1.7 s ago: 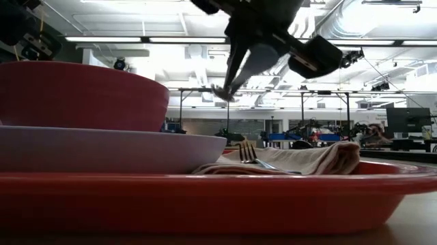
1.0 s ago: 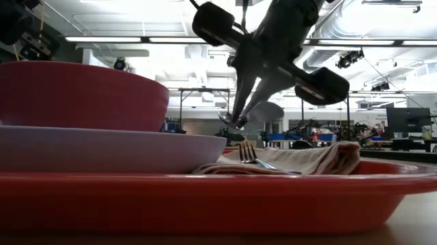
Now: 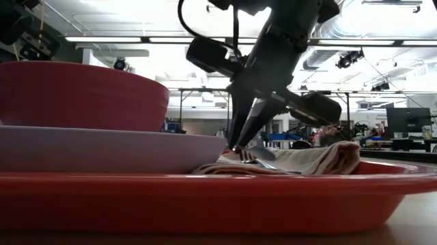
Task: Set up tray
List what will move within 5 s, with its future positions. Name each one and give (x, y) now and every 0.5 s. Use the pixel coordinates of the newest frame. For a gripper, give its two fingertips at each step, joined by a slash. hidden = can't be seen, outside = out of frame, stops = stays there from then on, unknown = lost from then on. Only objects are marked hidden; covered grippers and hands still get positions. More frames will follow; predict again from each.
metal spoon: (246, 150) (242, 154) (238, 158) (234, 162) stops
robot's left gripper: (9, 4)/outside (7, 3)/outside (7, 3)/outside (7, 3)/outside (6, 2)/outside (2, 1)/outside outside outside outside outside outside
robot's right gripper: (230, 148)/(230, 148) (228, 152)/(228, 153) (226, 152)/(229, 153) (224, 151)/(229, 153) (228, 135)/(229, 136) (272, 88)/(272, 88) (350, 57)/(350, 57) (393, 62)/(393, 62) outside outside outside

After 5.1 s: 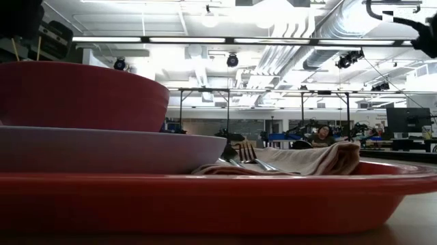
knife with cream handle: hidden hidden hidden hidden hidden hidden hidden hidden hidden (410, 54) (348, 33)
robot's right gripper: outside outside outside outside outside outside outside outside outside (416, 48)/(419, 50) (315, 43)/(317, 44)

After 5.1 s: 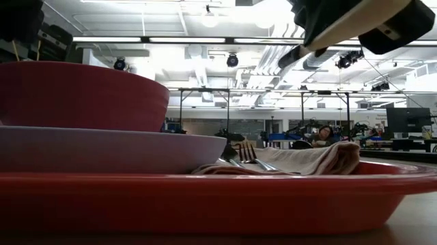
knife with cream handle: (340, 30) (317, 71) (294, 113) (295, 128) (298, 148) (299, 161) (298, 163) (296, 164) (294, 164) stops
robot's right gripper: (311, 43)/(314, 45) (277, 60)/(280, 62) (271, 109)/(274, 111) (272, 118)/(275, 119) (277, 139)/(279, 141) (278, 155)/(281, 156) (277, 159)/(280, 160) (278, 159)/(280, 160) (268, 155)/(283, 161) (266, 154)/(282, 161) (245, 100)/(259, 109)

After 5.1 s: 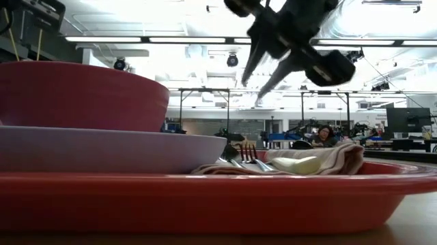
robot's right gripper: (243, 84)/(255, 93) (243, 40)/(252, 51) (258, 13)/(264, 24) (303, 8)/(307, 17) outside/(337, 7) (330, 41)/(331, 51) (330, 66)/(331, 75) (335, 60)/(335, 69) (344, 69)/(343, 78) (346, 71)/(344, 80) (343, 73)/(341, 80)

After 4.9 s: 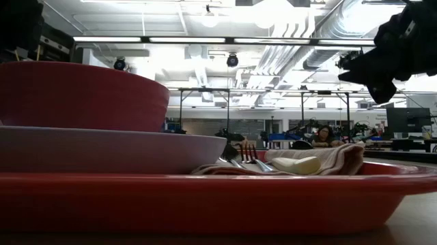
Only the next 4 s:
robot's left gripper: outside (55, 5)/(48, 0) outside (51, 7)/(44, 3) (51, 12)/(44, 8) stops
robot's right gripper: (343, 66)/(340, 74) (342, 77)/(340, 83) stops

